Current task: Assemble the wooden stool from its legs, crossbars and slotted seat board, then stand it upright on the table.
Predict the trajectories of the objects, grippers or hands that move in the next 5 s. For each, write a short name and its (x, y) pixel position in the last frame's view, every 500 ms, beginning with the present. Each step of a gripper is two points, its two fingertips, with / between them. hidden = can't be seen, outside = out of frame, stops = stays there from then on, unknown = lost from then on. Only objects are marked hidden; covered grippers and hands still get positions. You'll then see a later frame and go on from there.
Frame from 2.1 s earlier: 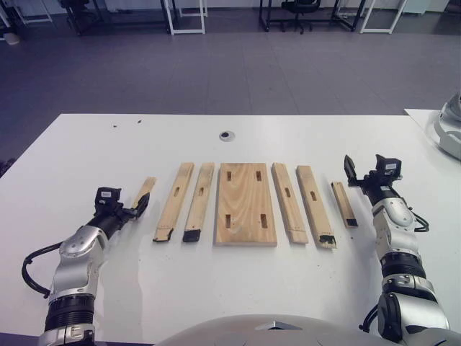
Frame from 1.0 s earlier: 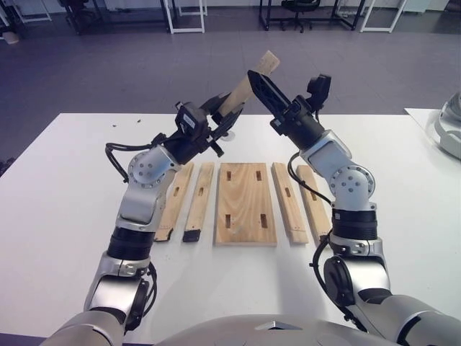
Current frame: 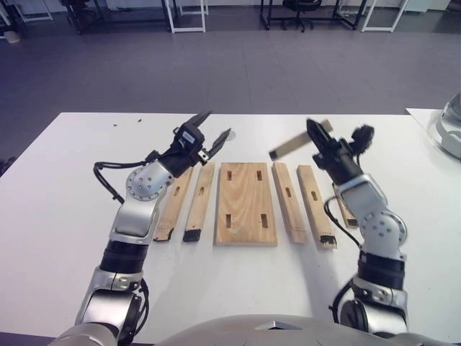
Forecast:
short wooden crossbar: (300, 140) (308, 177) (303, 176) (301, 177) (302, 177) (296, 161) (277, 141) (256, 156) (235, 170) (223, 181) (225, 186)
slotted wooden leg: (289, 202) (292, 201) (296, 200) (296, 201) (297, 200) (286, 181) (260, 155) (234, 167) (208, 179) (191, 186) (189, 186)
slotted wooden leg: (316, 206) (316, 206) (318, 206) (319, 206) (321, 205) (324, 205) stops
left gripper: (212, 111)/(230, 128) (184, 123)/(208, 136) (185, 125)/(209, 138) (184, 125)/(208, 138) (183, 126)/(207, 138) (194, 125)/(218, 129) (204, 125)/(226, 119) (189, 135)/(211, 130) (173, 145)/(196, 142) (167, 151)/(188, 148) (175, 151)/(190, 148)
right gripper: (308, 119)/(317, 123) (310, 160)/(319, 161) (299, 160)/(308, 158) (291, 169)/(301, 163) (285, 188)/(300, 178) (276, 184)/(294, 175) (265, 163)/(283, 151) (269, 177)/(285, 163) (272, 191)/(288, 174) (272, 205)/(286, 186) (266, 222)/(276, 200)

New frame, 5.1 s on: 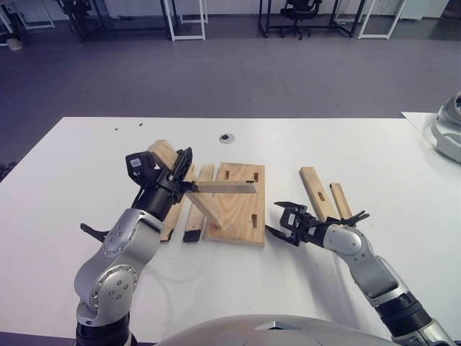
short wooden crossbar: (225, 187) (223, 187) (227, 195) (232, 202) (235, 205) (246, 203) (265, 204) (265, 205) stops
slotted wooden leg: (189, 186) (187, 187) (191, 189) (196, 192) (198, 192) (207, 191) (223, 196) (222, 197) (222, 197) (222, 197) (226, 199)
slotted wooden leg: (200, 203) (200, 203) (199, 203) (199, 203) (199, 202) (199, 202) (199, 202) (199, 202) (202, 189) (242, 125) (275, 134)
slotted wooden seat board: (238, 203) (238, 203) (238, 208) (239, 213) (239, 213) (245, 210) (256, 209) stops
left gripper: (176, 151)/(191, 148) (175, 151)/(187, 149) (184, 155)/(196, 154) (192, 159)/(205, 159) (194, 154)/(210, 155) (198, 136)/(217, 134) (198, 139)/(216, 136) (180, 187)/(207, 192) (185, 196)/(206, 201) (214, 139)/(232, 152) (218, 152)/(238, 166)
right gripper: (265, 225)/(274, 203) (265, 226)/(274, 204) (266, 224)/(275, 203) (266, 223)/(276, 202) (267, 220)/(276, 198) (273, 206)/(284, 186) (292, 179)/(308, 162) (303, 166)/(321, 151) (295, 160)/(314, 148) (274, 71)/(292, 73) (291, 79)/(307, 84)

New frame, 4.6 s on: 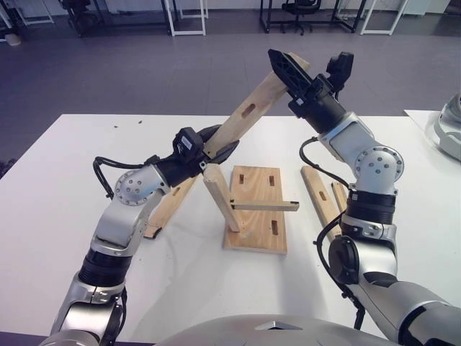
short wooden crossbar: (265, 205) (269, 205) (273, 204) (285, 200) (290, 196) (281, 192) (262, 192) (243, 193) (231, 190) (239, 184) (214, 198)
slotted wooden leg: (222, 197) (227, 199) (231, 200) (247, 200) (256, 201) (246, 189) (228, 183) (211, 176) (200, 171) (209, 170) (204, 172)
slotted wooden leg: (251, 110) (281, 140) (310, 169) (336, 187) (326, 184) (318, 181) (295, 190) (272, 199) (260, 201) (270, 189) (223, 226)
slotted wooden seat board: (256, 209) (258, 209) (259, 209) (265, 206) (267, 204) (266, 197) (258, 200) (249, 202) (244, 200) (248, 195) (251, 223)
left gripper: (221, 125)/(239, 141) (217, 159)/(238, 172) (213, 193)/(237, 204) (219, 215)/(243, 224) (223, 207)/(247, 217) (220, 195)/(246, 204) (207, 204)/(229, 218) (193, 212)/(213, 231) (187, 220)/(204, 243) (201, 222)/(218, 244) (185, 216)/(203, 237)
right gripper: (269, 49)/(287, 54) (297, 87)/(312, 91) (324, 124)/(338, 128) (347, 148)/(359, 151) (323, 150)/(336, 149) (288, 180)/(310, 168) (271, 194)/(287, 177) (253, 209)/(264, 186) (249, 213)/(257, 187) (282, 183)/(293, 162) (265, 197)/(274, 175)

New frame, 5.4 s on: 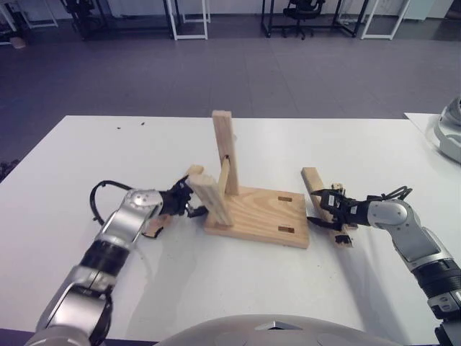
short wooden crossbar: (224, 175) (229, 159) (249, 147) (254, 145) (254, 145) (242, 142) (234, 141) stops
short wooden crossbar: (344, 205) (345, 205) (345, 205) (344, 204) (350, 200) (282, 143) (235, 107) (216, 123) (187, 148) (158, 174) (156, 176)
slotted wooden leg: (226, 153) (243, 137) (276, 140) (284, 141) (284, 141) (238, 139) (207, 138) stops
slotted wooden leg: (212, 200) (208, 170) (221, 144) (225, 138) (225, 138) (247, 135) (262, 133) stops
slotted wooden leg: (174, 201) (173, 200) (172, 200) (172, 201) (171, 201) (171, 201) (171, 200) (171, 201) (171, 201) (171, 201) (165, 203)
slotted wooden seat board: (259, 216) (257, 206) (249, 204) (247, 205) (247, 205) (243, 202) (241, 200) stops
left gripper: (196, 177)/(215, 206) (192, 191)/(203, 216) (205, 178)/(218, 196) (193, 167)/(213, 182) (192, 155)/(216, 167) (209, 100)/(225, 102) (218, 76)/(228, 71) (201, 98)/(211, 95) (176, 128)/(184, 125) (150, 157)/(157, 155) (152, 159)/(159, 158)
right gripper: (306, 217)/(310, 193) (303, 181)/(313, 161) (281, 201)/(289, 179) (316, 203)/(335, 196) (341, 201)/(357, 199) (282, 153)/(294, 142) (234, 125)/(247, 105) (241, 138)/(255, 119) (257, 157)/(271, 141) (272, 177)/(287, 163) (272, 177)/(286, 162)

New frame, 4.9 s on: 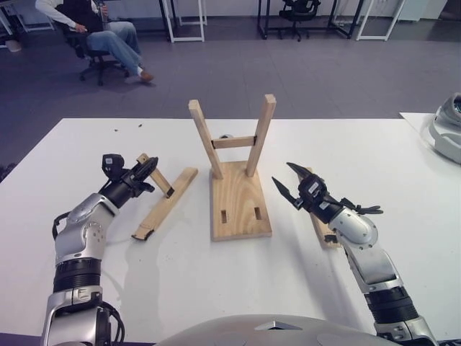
short wooden crossbar: (234, 143) (233, 143) (235, 141) (235, 141) (235, 141) (235, 141) (235, 141) (238, 139) (239, 138) stops
short wooden crossbar: (156, 175) (157, 177) (153, 175) (137, 162) (93, 96) (195, 32) (266, 154) (285, 177) (288, 171) (291, 165) (290, 164)
slotted wooden leg: (206, 140) (205, 141) (206, 138) (207, 138) (207, 138) (207, 138) (206, 138) (210, 137) (212, 137) stops
slotted wooden leg: (261, 136) (259, 136) (262, 134) (262, 134) (263, 133) (262, 133) (261, 133) (264, 131) (264, 129) stops
slotted wooden leg: (166, 203) (160, 203) (158, 202) (149, 187) (132, 118) (241, 58) (290, 161) (311, 183) (316, 175) (321, 167) (320, 167)
slotted wooden seat board: (240, 200) (238, 200) (240, 200) (241, 200) (241, 200) (241, 200) (240, 200) (244, 197) (248, 195) (251, 193) (253, 192)
left gripper: (151, 159)/(158, 157) (157, 161)/(163, 162) (148, 184)/(163, 188) (136, 195)/(152, 201) (109, 142)/(131, 147) (196, 87)/(217, 107) (213, 139)/(229, 164) (188, 176)/(210, 192) (189, 178)/(211, 195) (190, 181)/(211, 197) (192, 182)/(213, 197)
right gripper: (272, 177)/(286, 162) (272, 177)/(286, 163) (272, 175)/(287, 162) (274, 165)/(289, 154) (282, 101)/(299, 95) (272, 0)/(290, 0) (308, 123)/(321, 126) (328, 151)/(339, 155) (331, 142)/(342, 146) (333, 133)/(344, 136) (330, 132)/(341, 135)

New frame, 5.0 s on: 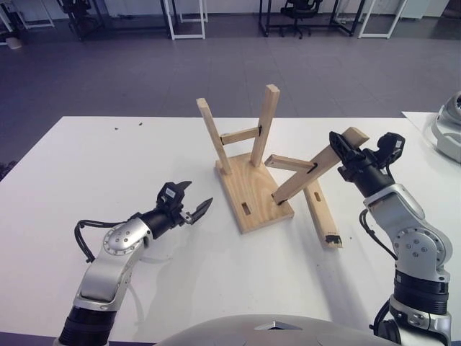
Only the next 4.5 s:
short wooden crossbar: (290, 164) (272, 177) (273, 177) (278, 178) (274, 178) (259, 178) (246, 179) stops
slotted wooden leg: (320, 167) (307, 164) (306, 166) (310, 161) (308, 163) (296, 168) (285, 171) stops
slotted wooden leg: (321, 207) (320, 207) (320, 207) (321, 207) (318, 210) (311, 217) (306, 221) (311, 159) (293, 53) (241, 54)
left gripper: (192, 182)/(213, 197) (191, 182)/(212, 199) (193, 186)/(213, 203) (192, 184)/(213, 200) (191, 181)/(212, 197) (192, 177)/(212, 193) (189, 170)/(211, 186) (191, 108)/(213, 115) (209, 11)/(227, 5) (220, 0)/(239, 0)
right gripper: (330, 132)/(341, 135) (303, 133)/(315, 131) (303, 137)/(315, 136) (305, 123)/(326, 122) (341, 117)/(361, 112) (290, 199)/(308, 185) (294, 211)/(314, 201) (303, 171)/(325, 159) (294, 84)/(318, 62) (248, 86)/(270, 59)

